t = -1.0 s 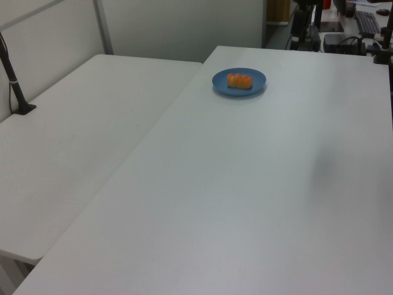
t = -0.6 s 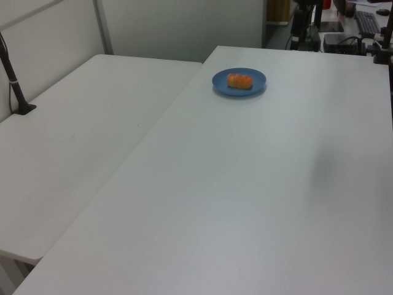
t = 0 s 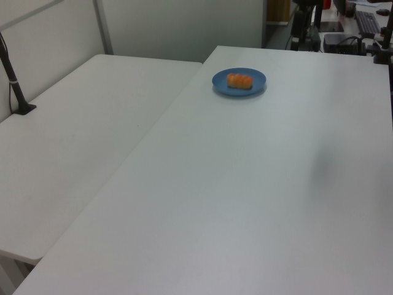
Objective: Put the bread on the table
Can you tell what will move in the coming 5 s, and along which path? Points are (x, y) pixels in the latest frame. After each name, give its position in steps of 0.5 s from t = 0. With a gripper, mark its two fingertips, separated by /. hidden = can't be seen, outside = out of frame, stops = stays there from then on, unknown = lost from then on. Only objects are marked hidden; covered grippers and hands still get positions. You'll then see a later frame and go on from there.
golden bread roll: (239, 81) (239, 81) (239, 81) (239, 81) (239, 81) (239, 81) (239, 79) (236, 61) (231, 47) (219, 62) (204, 114)
gripper: (300, 42)/(294, 50) (283, 43)/(276, 52) (266, 38)/(256, 47) (254, 48)/(242, 58) (246, 64)/(234, 74) (247, 73)/(236, 84) (243, 77)/(238, 82) (240, 58)/(235, 62) (235, 43)/(230, 46) (224, 58)/(218, 62) (210, 104)/(204, 108)

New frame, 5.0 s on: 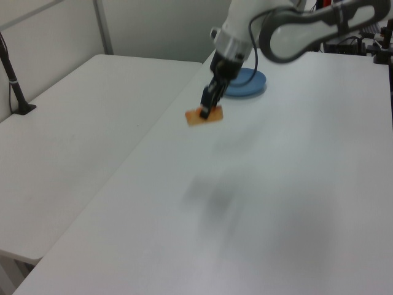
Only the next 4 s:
golden bread roll: (204, 116) (191, 173) (185, 206) stops
gripper: (209, 106)/(204, 110) (197, 164)/(191, 171) (191, 199)/(184, 208) (194, 197)/(180, 215) (204, 149)/(185, 165) (244, 96)/(220, 104) (295, 53)/(275, 61) (315, 37)/(302, 44) (306, 33)/(298, 39)

